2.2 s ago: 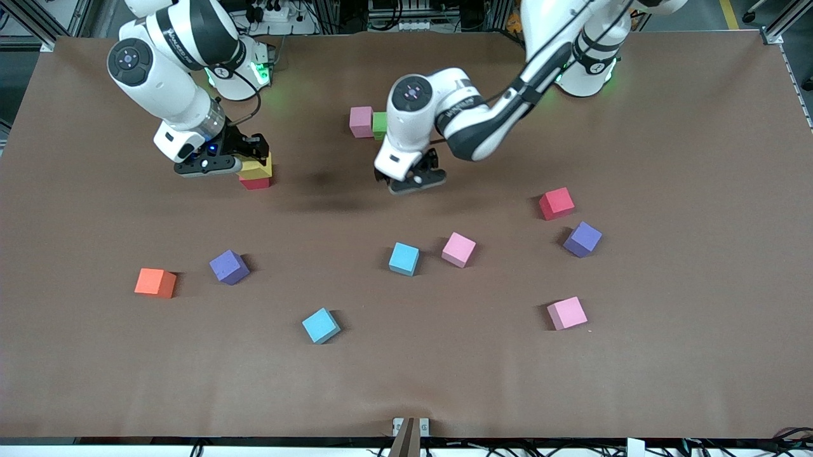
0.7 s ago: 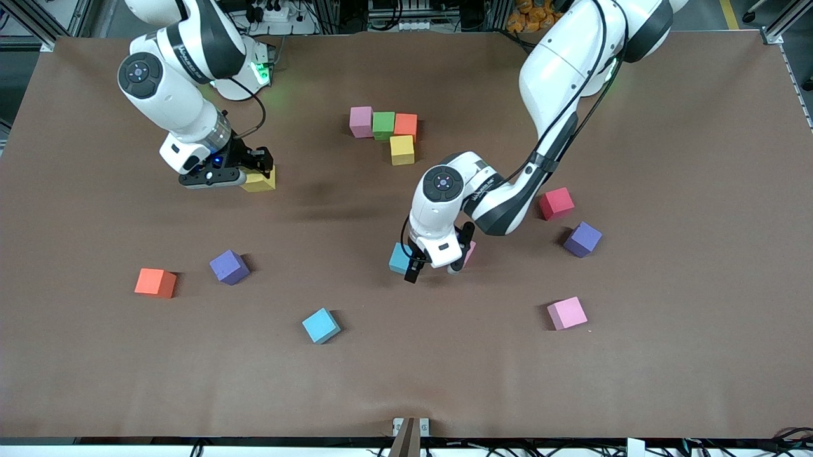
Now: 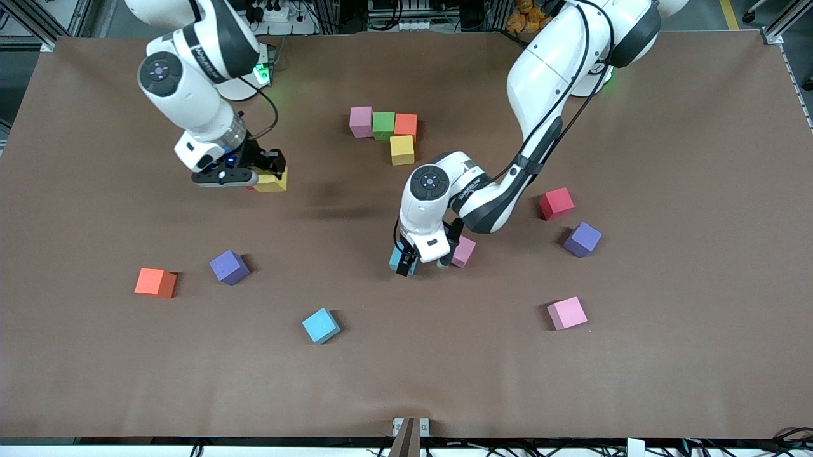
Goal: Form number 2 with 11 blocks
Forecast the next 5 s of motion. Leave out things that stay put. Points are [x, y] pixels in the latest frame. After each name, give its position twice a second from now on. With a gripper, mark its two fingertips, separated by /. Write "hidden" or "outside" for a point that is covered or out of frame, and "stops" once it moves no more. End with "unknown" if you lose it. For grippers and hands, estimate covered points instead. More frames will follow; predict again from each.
yellow block: [271, 179] [303, 174] [329, 173] [355, 171] [329, 144] [303, 134] [280, 139] [266, 145] [263, 151] stops
robot's left gripper: [405, 270]/[416, 241] [405, 270]/[416, 242] [405, 263]/[414, 245] [381, 222]/[398, 210] [377, 205]/[396, 197] [382, 192]/[402, 188] [389, 187]/[408, 185] [391, 184]/[410, 183] [391, 176]/[410, 175] [392, 172]/[411, 172] [389, 172]/[420, 172]
robot's right gripper: [258, 177]/[280, 177] [292, 172]/[314, 172] [333, 162]/[354, 162] [347, 171]/[367, 170] [324, 146]/[345, 143] [290, 128]/[312, 124] [269, 137]/[291, 132] [251, 147]/[274, 140] [252, 152]/[275, 145] stops

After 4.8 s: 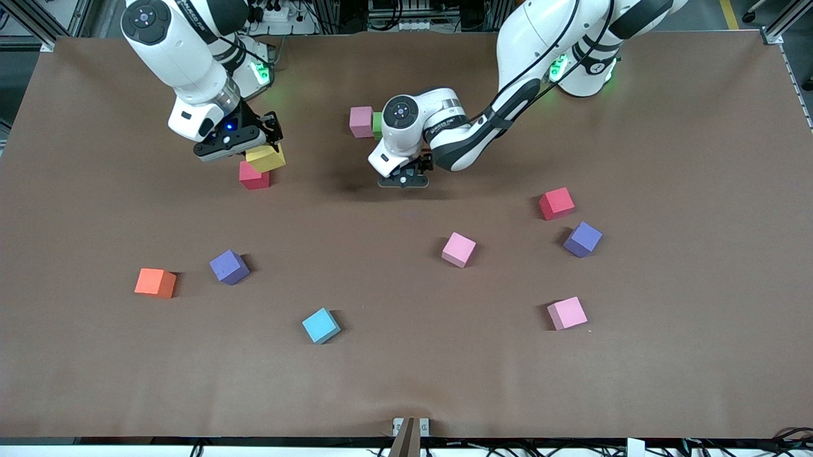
yellow block: [266, 157] [266, 157] [271, 161] [313, 164] [337, 161] [352, 160] [364, 161] [374, 162] stops
robot's left gripper: [390, 171]/[420, 171] [383, 174]/[415, 174] [405, 204]/[439, 196] [441, 237]/[468, 216] [446, 253]/[467, 227] [447, 253]/[467, 226] [460, 260]/[478, 232] stops
robot's right gripper: [253, 158]/[276, 150] [253, 158]/[277, 150] [257, 163]/[278, 150] [306, 175]/[316, 157] [336, 167]/[341, 149] [352, 172]/[355, 155] [367, 168]/[369, 151] [375, 171]/[377, 154] stops

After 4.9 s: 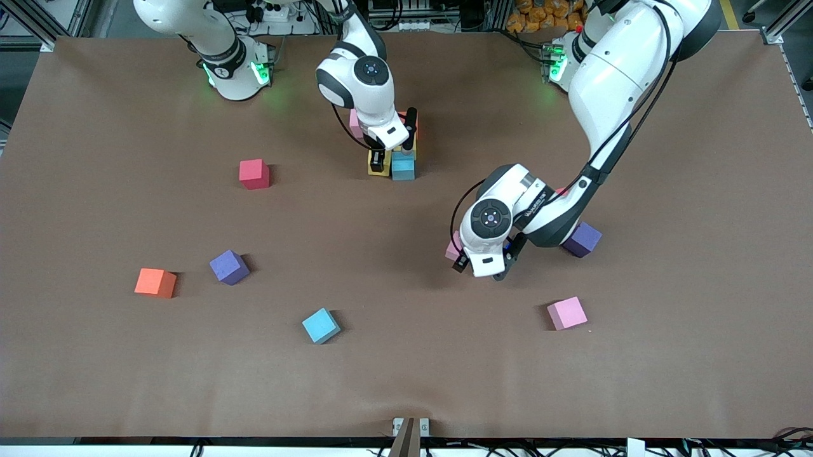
robot's right gripper: [380, 169]/[382, 153] [380, 170]/[383, 153] [380, 170]/[383, 153] [379, 172]/[382, 155] [381, 172]/[384, 156] [383, 172]/[386, 155] [385, 171]/[388, 155] [383, 175]/[388, 150] [384, 175]/[389, 149] [383, 171]/[389, 144] [362, 172]/[372, 143]

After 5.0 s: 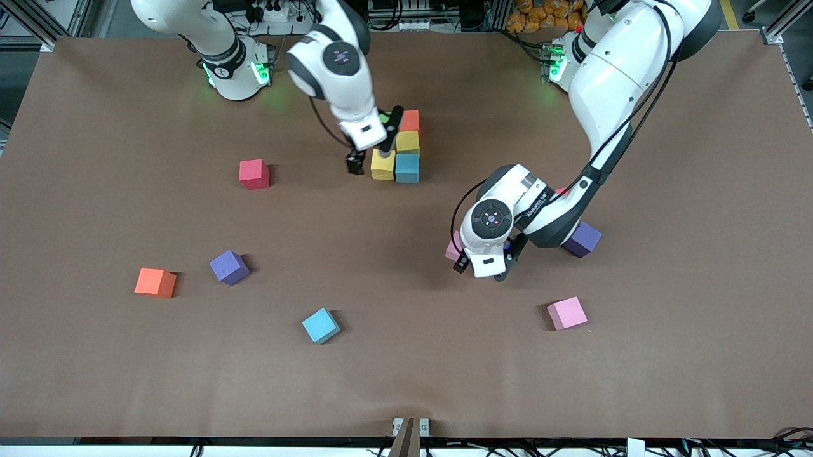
robot's left gripper: [463, 262]/[480, 234] [464, 263]/[480, 235] [464, 264]/[480, 235] [464, 264]/[481, 235] [464, 264]/[480, 235] [464, 264]/[480, 235] [464, 264]/[481, 235] [464, 264]/[481, 235] [464, 264]/[481, 235] [469, 264]/[485, 235] [488, 268]/[501, 237]
robot's right gripper: [359, 173]/[370, 145] [306, 219]/[329, 191] [297, 276]/[324, 249] [284, 317]/[316, 294] [287, 323]/[321, 304] [290, 327]/[323, 307] [296, 334]/[328, 315] stops

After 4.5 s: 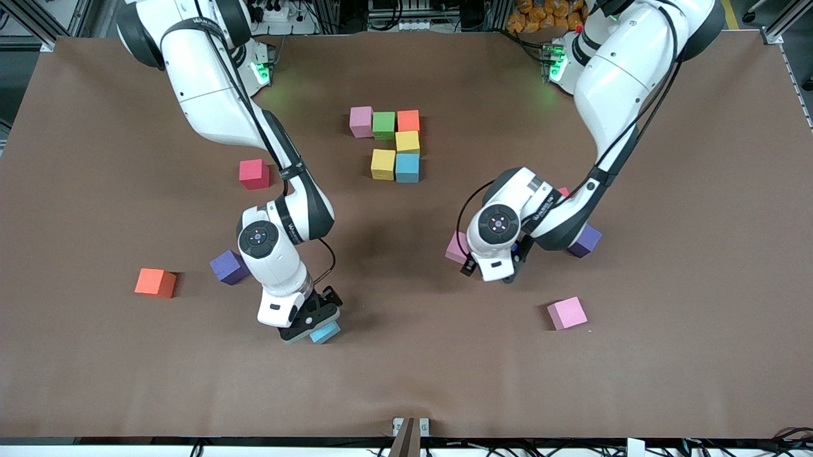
light blue block: [321, 326] [321, 326] [321, 326] [320, 327] [314, 324] [311, 271] [325, 202] [336, 179] [345, 166] [353, 162] [358, 161]
robot's left gripper: [471, 265]/[487, 235] [489, 269]/[503, 238] [517, 288]/[529, 255] [506, 285]/[520, 253] [498, 285]/[514, 253] [483, 277]/[500, 246] [491, 281]/[508, 251] [513, 280]/[544, 259] [523, 264]/[561, 253] [556, 264]/[595, 253] [569, 259]/[608, 248]
robot's right gripper: [301, 336]/[333, 317] [301, 336]/[334, 318] [304, 337]/[334, 320] [310, 336]/[330, 325] [306, 335]/[326, 323] [298, 278]/[315, 261] [319, 207]/[329, 189] [341, 173]/[346, 155] [342, 169]/[347, 151] [352, 170]/[355, 153] [356, 169]/[359, 151]

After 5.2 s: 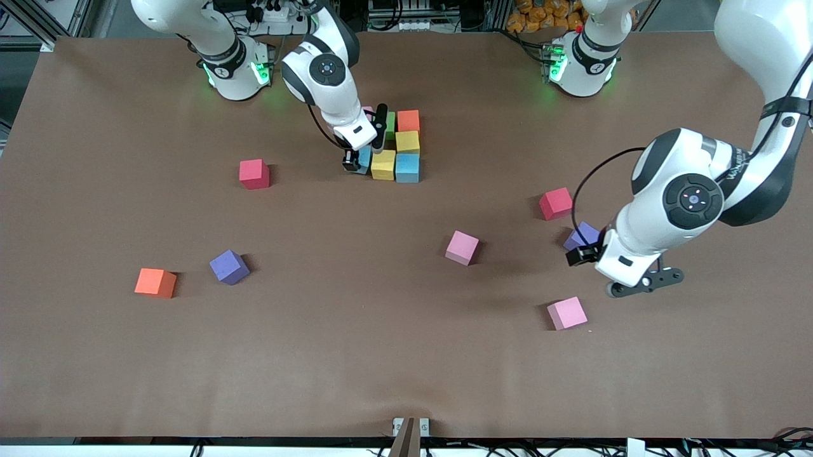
robot's left gripper: [577, 262]/[617, 251] [608, 274]/[649, 261] [626, 263]/[671, 256] [637, 251]/[684, 246] [629, 249]/[674, 246] stops

